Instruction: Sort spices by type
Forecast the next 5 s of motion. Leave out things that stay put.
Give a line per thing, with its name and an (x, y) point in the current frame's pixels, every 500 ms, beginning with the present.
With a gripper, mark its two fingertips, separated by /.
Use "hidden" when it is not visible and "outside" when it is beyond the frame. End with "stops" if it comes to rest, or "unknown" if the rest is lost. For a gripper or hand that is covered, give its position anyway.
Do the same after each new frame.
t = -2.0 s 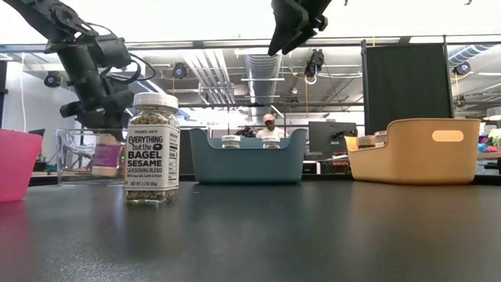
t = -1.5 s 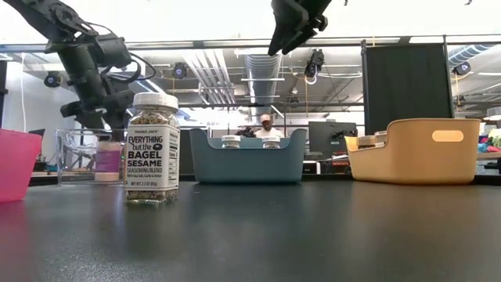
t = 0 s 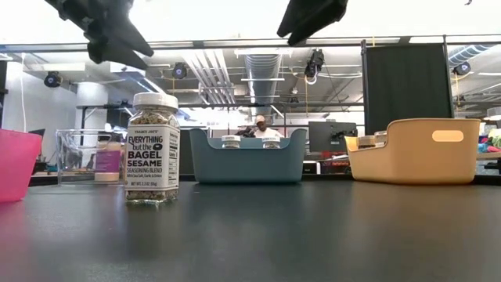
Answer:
bagel seasoning jar with white lid: (153, 148) (153, 148) (153, 148) (153, 148) (153, 148) (153, 148) (166, 142) (213, 113) (260, 85) (257, 105) (256, 118)
left gripper: (146, 68)/(153, 53) (149, 63)/(155, 47) (152, 60)/(157, 44) (153, 61)/(159, 46) (155, 63)/(161, 49) (157, 63)/(162, 49) (157, 60)/(162, 47) (157, 49)/(161, 37) (157, 39)/(160, 27) stops
right gripper: (279, 35)/(290, 44) (208, 49)/(227, 63) (156, 62)/(182, 81) (137, 74)/(166, 96) (128, 101)/(157, 116) (123, 131)/(152, 136) (140, 125)/(161, 128) (194, 102)/(214, 105) (247, 79)/(267, 81) (246, 98)/(266, 99) (245, 111)/(267, 111)

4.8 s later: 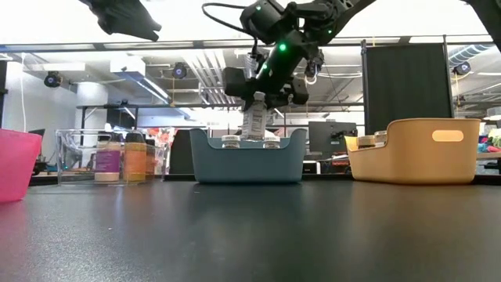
bagel seasoning jar with white lid: (255, 117) (257, 121) (255, 135) (254, 146) (254, 154) stops
right gripper: (245, 110)/(266, 109) (246, 114)/(269, 113) (245, 126)/(267, 126) (244, 130)/(268, 130) (243, 132)/(270, 132) (244, 118)/(264, 118) (246, 104)/(259, 104) (247, 108)/(254, 107) (248, 126)/(253, 127) (252, 133)/(256, 134) (254, 139)/(258, 139)

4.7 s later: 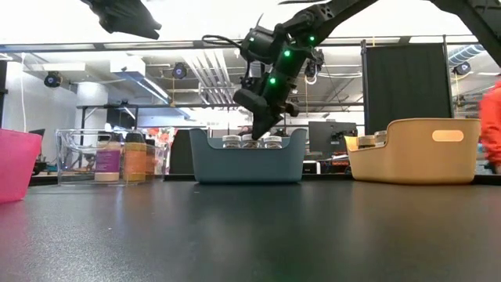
right gripper: (253, 139)/(257, 139) (255, 139)/(259, 139) (262, 119)/(266, 119) (267, 115)/(271, 116) (273, 126)/(276, 127) (271, 132)/(275, 133) (271, 134)/(275, 135) (271, 135)/(275, 136) (271, 136)/(275, 136) (270, 133)/(274, 133) (268, 128)/(272, 128)

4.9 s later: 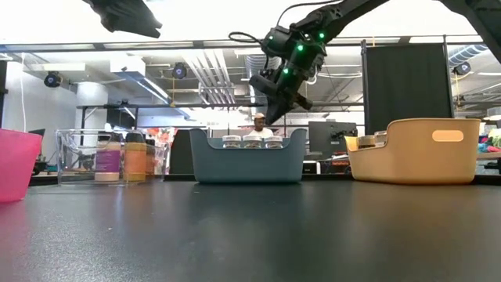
right gripper: (265, 125)/(269, 125) (274, 136)/(278, 137) (277, 142)/(280, 142) (269, 137)/(273, 138) (266, 135)/(270, 136) stops

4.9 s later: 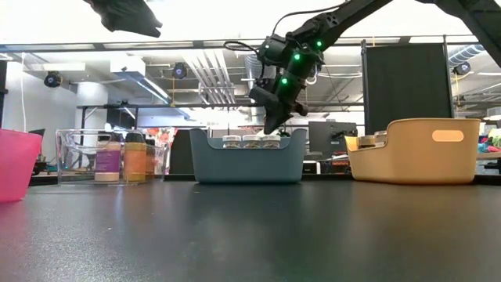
right gripper: (264, 133)/(268, 134) (264, 131)/(268, 132) (269, 134)/(273, 135) (274, 137)/(278, 138) (274, 137)/(278, 138) (274, 138)/(278, 138) (276, 135)/(280, 136) (268, 131)/(272, 132) (251, 131)/(256, 132) (249, 135)/(253, 136) (247, 138)/(251, 139)

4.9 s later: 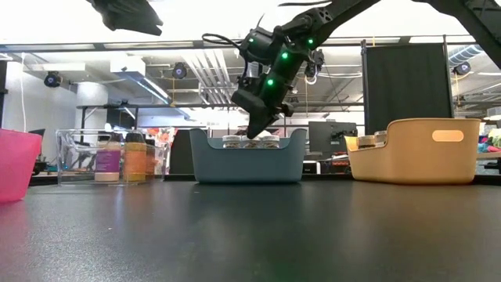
left gripper: (160, 34)/(162, 23) (160, 34)/(162, 23) (166, 38)/(168, 26) (172, 43)/(175, 30) (179, 47)/(182, 33) (187, 44)/(190, 27) (187, 41)/(191, 25) stops
right gripper: (247, 138)/(251, 139) (247, 137)/(251, 138) (271, 113)/(275, 113) (301, 82)/(306, 83) (331, 52)/(336, 52) (453, 36)/(458, 36) outside outside outside outside outside

